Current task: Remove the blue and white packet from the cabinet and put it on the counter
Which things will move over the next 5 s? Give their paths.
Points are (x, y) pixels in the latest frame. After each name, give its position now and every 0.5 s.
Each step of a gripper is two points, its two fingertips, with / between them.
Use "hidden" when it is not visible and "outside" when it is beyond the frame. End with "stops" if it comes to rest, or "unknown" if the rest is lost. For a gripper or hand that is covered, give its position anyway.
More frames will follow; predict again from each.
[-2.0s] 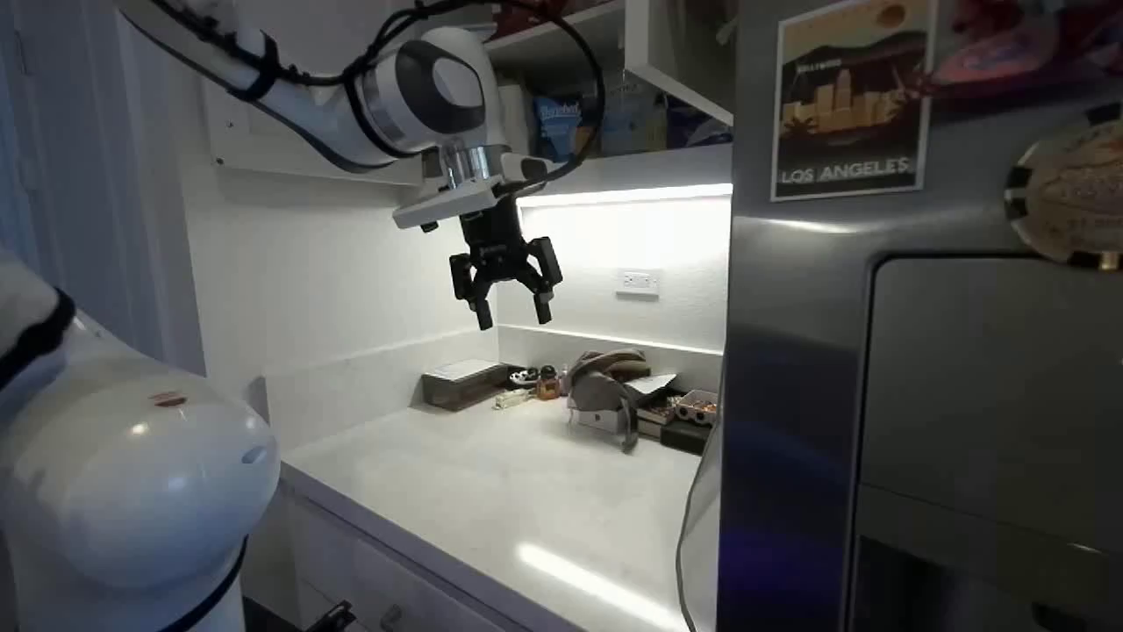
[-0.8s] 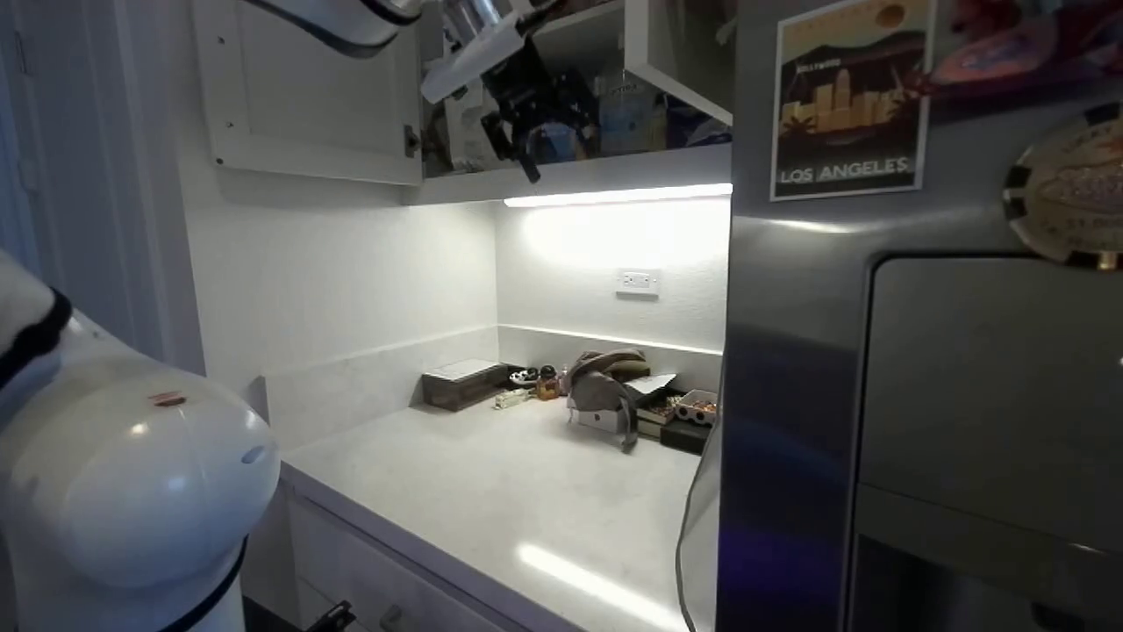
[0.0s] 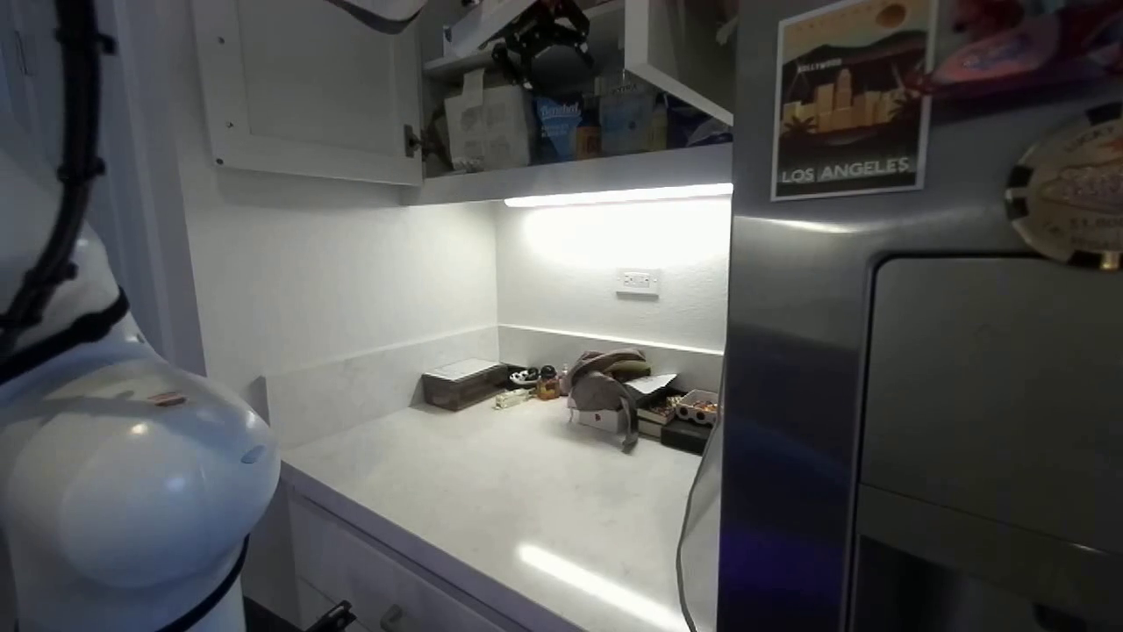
gripper: (588, 65)/(545, 93) (601, 76)/(563, 105) (617, 79)/(581, 109) (637, 79)/(602, 110) (648, 85)/(617, 113) (662, 91)/(628, 115) (666, 99)/(630, 122) (680, 89)/(643, 117) (701, 88)/(662, 118) (707, 93)/(667, 120) (683, 96)/(644, 119)

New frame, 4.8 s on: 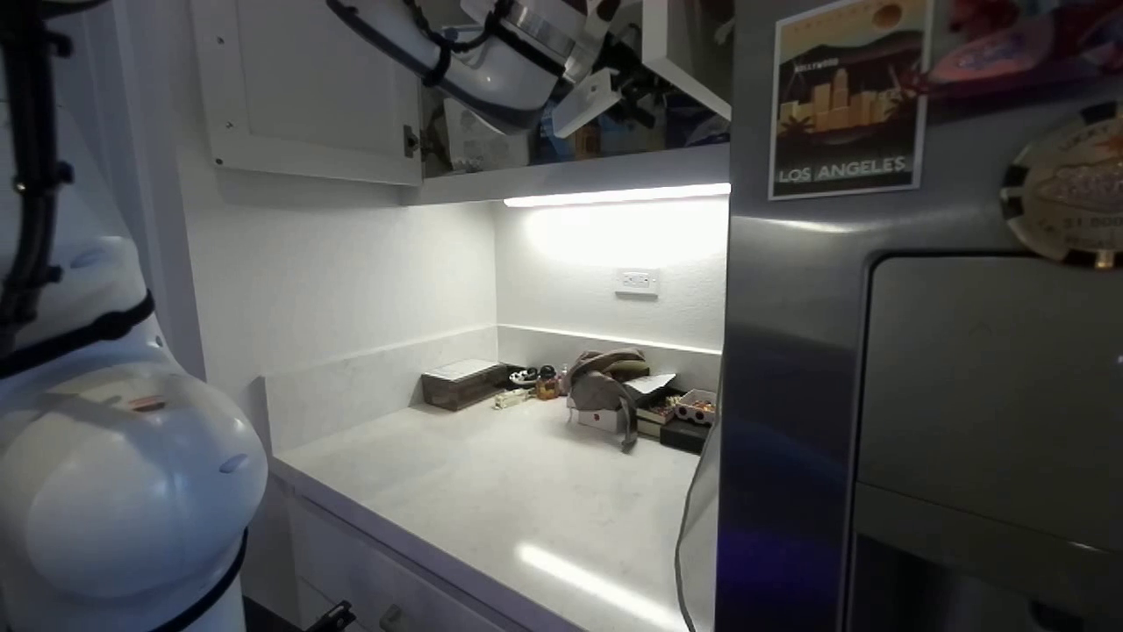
blue and white packet: (705, 123) (705, 123) (705, 123) (705, 123) (705, 122) (704, 119) (700, 113) (694, 105) (687, 94) (680, 84) (668, 65)
gripper: (691, 98)/(651, 122) (681, 92)/(642, 116) (685, 105)/(647, 129) (688, 109)/(656, 131) (671, 114)/(662, 120) (653, 103)/(652, 104) (651, 99)/(650, 99) (658, 75)/(657, 76) (657, 41)/(657, 41) (658, 0)/(657, 1) outside

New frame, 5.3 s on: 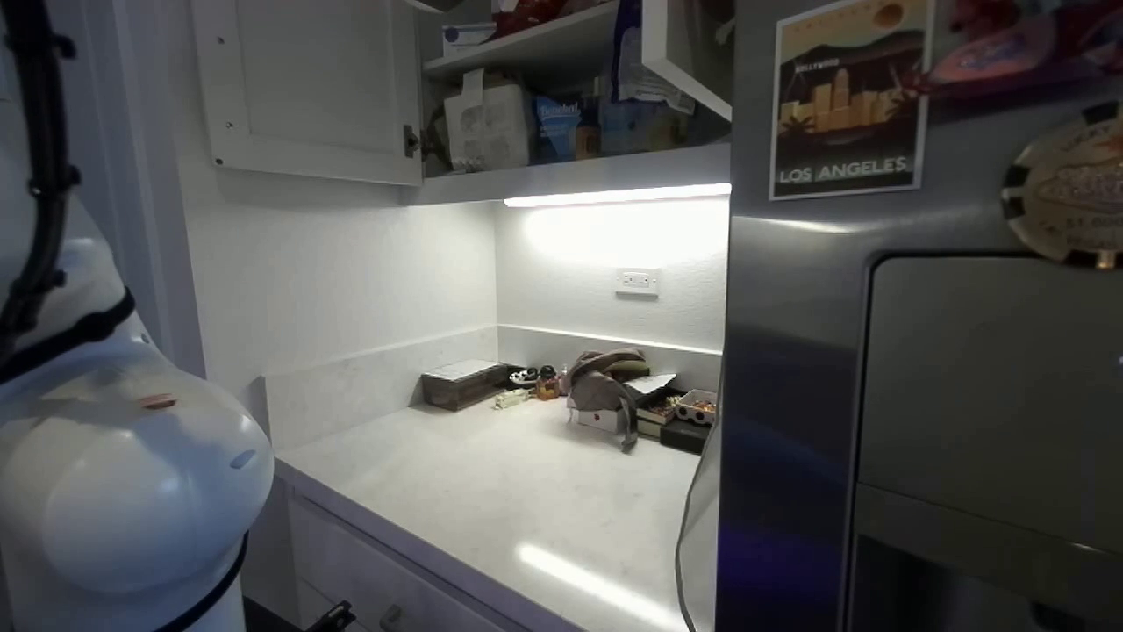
blue and white packet: (658, 49) (622, 25) (577, 39) (533, 103) (501, 179) (498, 244) (484, 293) (449, 315) (389, 404) (363, 458) (361, 458)
gripper: outside outside outside (511, 25)/(511, 25) (493, 102)/(493, 102) (492, 171)/(491, 172) (486, 225)/(485, 225) (449, 246)/(449, 246) (418, 250)/(410, 250) (436, 249)/(402, 252) (458, 230)/(410, 232)

